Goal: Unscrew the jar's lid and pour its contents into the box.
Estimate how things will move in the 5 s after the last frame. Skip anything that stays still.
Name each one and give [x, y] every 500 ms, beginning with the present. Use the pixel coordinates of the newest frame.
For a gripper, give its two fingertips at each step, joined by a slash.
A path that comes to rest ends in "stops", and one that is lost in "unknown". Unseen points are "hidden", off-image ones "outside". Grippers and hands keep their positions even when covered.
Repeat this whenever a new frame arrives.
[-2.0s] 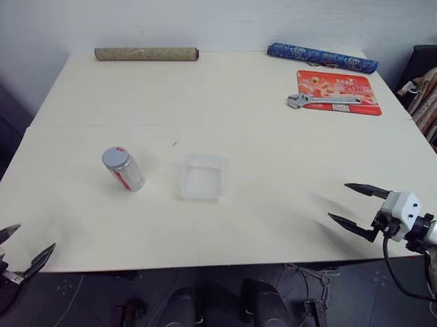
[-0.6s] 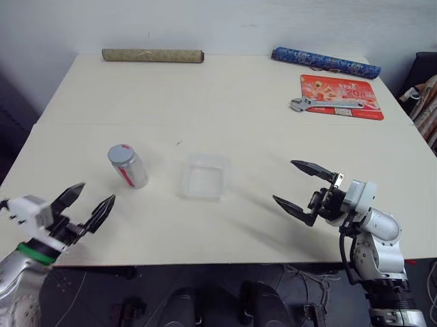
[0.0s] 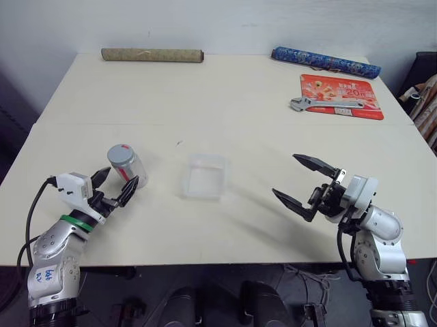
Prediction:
silver jar: [129, 168] [130, 166] [135, 163] [157, 163] [212, 165] [219, 167] [225, 175] [232, 182] [230, 167] [228, 157] [220, 159]
gray lid with red mark: [120, 155] [123, 151] [128, 148] [153, 146] [210, 145] [218, 148] [227, 157] [234, 162] [231, 145] [228, 135] [219, 139]
left gripper: [111, 167]/[138, 176] [121, 157]/[145, 162] [126, 156]/[147, 161] [154, 151]/[172, 172] [216, 152]/[224, 177] [222, 151]/[230, 179] [230, 159]/[235, 188] [237, 165]/[240, 196] [233, 151]/[240, 178] [230, 143]/[239, 167] [222, 145]/[231, 169]
right gripper: [292, 155]/[272, 189] [292, 158]/[272, 191] [293, 161]/[272, 194] [266, 129]/[252, 166] [205, 114]/[192, 155] [206, 122]/[194, 161] [206, 140]/[208, 172] [208, 145]/[217, 182] [206, 117]/[203, 157] [208, 103]/[198, 144] [227, 107]/[222, 147]

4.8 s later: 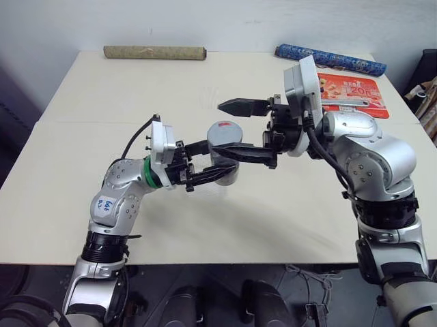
silver jar: [225, 157] [213, 163] [221, 163] [222, 162] [222, 163] [221, 164] [216, 163] [196, 151] [175, 138] [169, 129] [182, 118]
gray lid with red mark: [225, 135] [210, 146] [221, 142] [221, 141] [221, 142] [221, 144] [229, 148] [271, 163] [313, 178] [328, 183] hidden
left gripper: [227, 142]/[236, 166] [214, 151]/[224, 174] [223, 149]/[232, 173] [223, 148]/[232, 173] [223, 148]/[232, 173] [222, 150]/[232, 174] [218, 148]/[227, 172] [198, 138]/[207, 159] [179, 128]/[186, 146] [174, 123]/[180, 133] [188, 123]/[191, 111]
right gripper: [218, 107]/[211, 148] [240, 108]/[238, 146] [201, 112]/[195, 154] [211, 116]/[206, 156] [213, 116]/[210, 156] [207, 117]/[204, 158] [215, 130]/[212, 159] [265, 145]/[255, 169] [316, 161]/[297, 178] [323, 163]/[304, 183] [297, 163]/[284, 193]

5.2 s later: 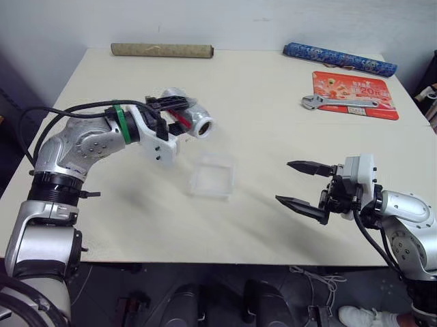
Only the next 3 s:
silver jar: [187, 113] [204, 120] [200, 122] [131, 122] [85, 153] [81, 158] [81, 159]
left gripper: [193, 123]/[195, 102] [209, 129]/[214, 121] [206, 130]/[210, 119] [125, 118]/[143, 118] [74, 149]/[96, 146] [74, 161]/[106, 163] [68, 188]/[98, 195]
right gripper: [287, 163]/[275, 197] [286, 162]/[273, 194] [285, 161]/[272, 191] [285, 156]/[271, 189] [282, 155]/[268, 190] [283, 160]/[268, 193] [314, 181]/[298, 212]

